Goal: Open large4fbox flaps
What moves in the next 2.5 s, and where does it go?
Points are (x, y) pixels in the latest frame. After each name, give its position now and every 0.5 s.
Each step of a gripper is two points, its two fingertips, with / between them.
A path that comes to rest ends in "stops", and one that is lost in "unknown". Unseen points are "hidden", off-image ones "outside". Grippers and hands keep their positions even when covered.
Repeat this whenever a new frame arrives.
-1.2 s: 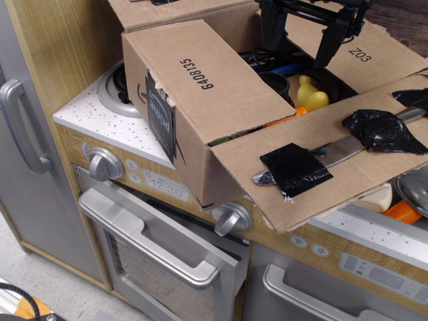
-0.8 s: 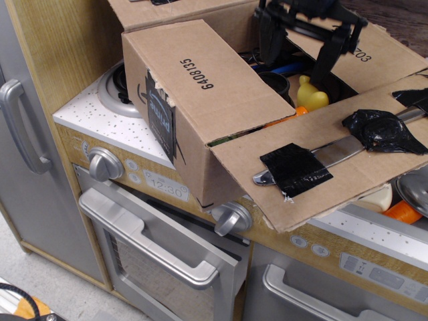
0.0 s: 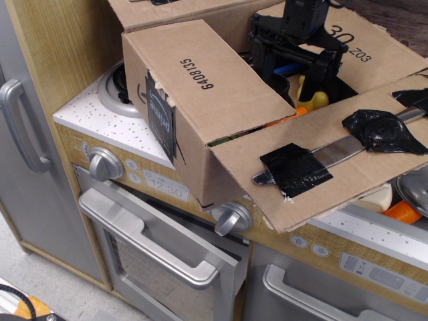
cardboard box flap: (207, 80) (206, 83) (203, 66) (191, 51) (150, 64) (112, 79)
black robot gripper: (261, 85)/(305, 101) (257, 97)/(297, 111) (243, 77)/(284, 93) (219, 47)/(259, 62) (147, 46)/(192, 64) (81, 51)/(131, 74)

